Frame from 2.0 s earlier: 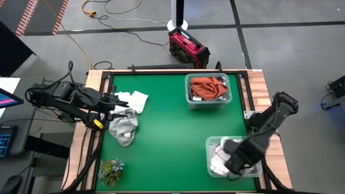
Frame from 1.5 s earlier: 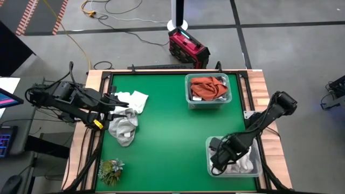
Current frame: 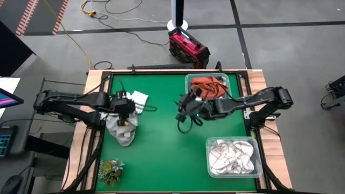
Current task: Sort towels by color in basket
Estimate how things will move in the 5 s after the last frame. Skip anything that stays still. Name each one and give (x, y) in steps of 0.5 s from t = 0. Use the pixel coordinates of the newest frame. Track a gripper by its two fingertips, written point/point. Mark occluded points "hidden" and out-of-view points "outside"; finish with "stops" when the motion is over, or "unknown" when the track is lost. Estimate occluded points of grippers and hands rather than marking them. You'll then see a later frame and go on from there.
plain white towel: (129, 103) (126, 104) (127, 106) (142, 111) (157, 116) (153, 119) (161, 111) (162, 111) (161, 113) (165, 118) (187, 132)
robot's left gripper: (129, 105)/(129, 111) (137, 101)/(138, 106) (139, 108)/(139, 110) (156, 102)/(156, 102) (162, 106)/(162, 106) (166, 103)/(166, 103) (160, 96)/(160, 96) (164, 98)/(164, 98) (165, 104)/(165, 104) (165, 100)/(165, 100) (166, 98)/(165, 103)
robot's right gripper: (175, 102)/(179, 95) (173, 102)/(177, 95) (175, 105)/(179, 98) (174, 108)/(178, 101) (165, 105)/(169, 97) (155, 112)/(159, 103) (168, 122)/(170, 112) (174, 116)/(177, 106) (165, 112)/(168, 102) (156, 111)/(159, 102) (165, 113)/(165, 112)

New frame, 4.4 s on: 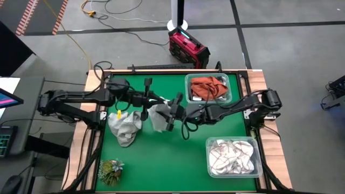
plain white towel: (161, 115) (183, 129) (205, 144) (217, 153) (223, 159) (227, 161) (227, 157) (225, 154) (223, 154) (227, 153) (232, 152)
clear plastic basket: (234, 157) (234, 157) (234, 157) (234, 157) (234, 157) (234, 157) (232, 154) (230, 151) stops
robot's left gripper: (166, 102)/(166, 102) (166, 97)/(166, 99) (157, 106)/(154, 116) (153, 108)/(150, 117) (153, 108)/(150, 117) (152, 108)/(149, 118) (152, 108)/(150, 117) (152, 108)/(149, 117) (152, 105)/(150, 115) stops
robot's right gripper: (157, 111)/(160, 101) (161, 111)/(161, 111) (194, 134)/(194, 133) (227, 147)/(227, 146) (233, 163)/(233, 162) (230, 163)/(230, 162) (224, 160)/(225, 157) (227, 160)/(232, 154) (227, 163)/(230, 156) (223, 169)/(225, 163) (241, 151)/(243, 150)

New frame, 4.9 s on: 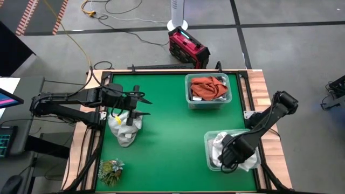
plain white towel: (233, 152) (230, 150) (227, 149) (227, 148) (227, 148) (228, 148) (229, 147) (230, 147) (232, 148) stops
robot's right gripper: (239, 155)/(241, 152) (220, 150)/(221, 149) (209, 155)/(211, 153) (215, 150)/(216, 149) (217, 152)/(218, 150) (217, 152)/(218, 150) (223, 155)/(227, 148) (221, 141)/(225, 135) (210, 142)/(212, 133) (213, 139)/(214, 129) (217, 139)/(217, 130)

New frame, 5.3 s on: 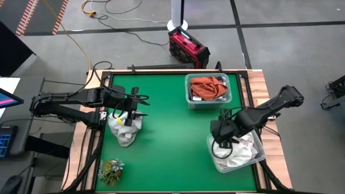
light grey towel: (125, 128) (125, 128) (125, 128) (125, 128) (125, 128) (125, 128) (125, 128) (125, 128) (125, 128) (126, 127) (145, 120)
robot's left gripper: (149, 106)/(147, 115) (148, 107)/(146, 116) (148, 107)/(146, 115) (148, 107)/(146, 115) (148, 107)/(146, 116) (148, 107)/(146, 116) (147, 108)/(145, 116) (135, 118)/(133, 125) (129, 119)/(128, 126) (134, 121)/(134, 121) (151, 115)/(151, 115)
robot's right gripper: (218, 134)/(218, 124) (216, 147)/(215, 136) (223, 157)/(222, 146) (219, 149)/(222, 139) (239, 155)/(245, 148) (229, 166)/(235, 159) (230, 160)/(238, 155) (210, 118)/(217, 111) (180, 111)/(186, 102) (178, 114)/(183, 105) (165, 123)/(168, 112)

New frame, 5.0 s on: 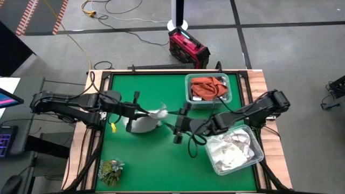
light grey towel: (145, 120) (163, 122) (148, 114) (154, 110) (187, 130) (225, 142) (232, 144) (230, 145) (226, 147) stops
robot's left gripper: (151, 115)/(151, 115) (153, 105)/(153, 105) (141, 95)/(141, 95) (145, 89)/(146, 93) (145, 98)/(144, 109) (142, 100)/(141, 111) (143, 99)/(141, 110) (142, 102)/(141, 113) stops
robot's right gripper: (165, 123)/(168, 112) (156, 115)/(159, 105) (155, 112)/(156, 108) (158, 113)/(158, 113) (192, 128)/(192, 127) (233, 135)/(233, 135) (254, 137)/(254, 136) (235, 142)/(235, 142) (236, 158)/(236, 158) (223, 159)/(223, 158) (228, 163)/(233, 158)

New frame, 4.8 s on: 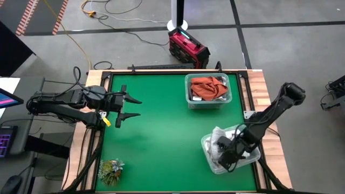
robot's right gripper: (222, 162)/(224, 158) (236, 155)/(241, 150) (216, 129)/(222, 123) (214, 130)/(217, 128) (223, 137)/(223, 136) (227, 150)/(228, 149) (224, 148)/(230, 144) (223, 141)/(228, 134) (216, 153)/(221, 146) (217, 149)/(222, 143) (211, 121)/(215, 114)

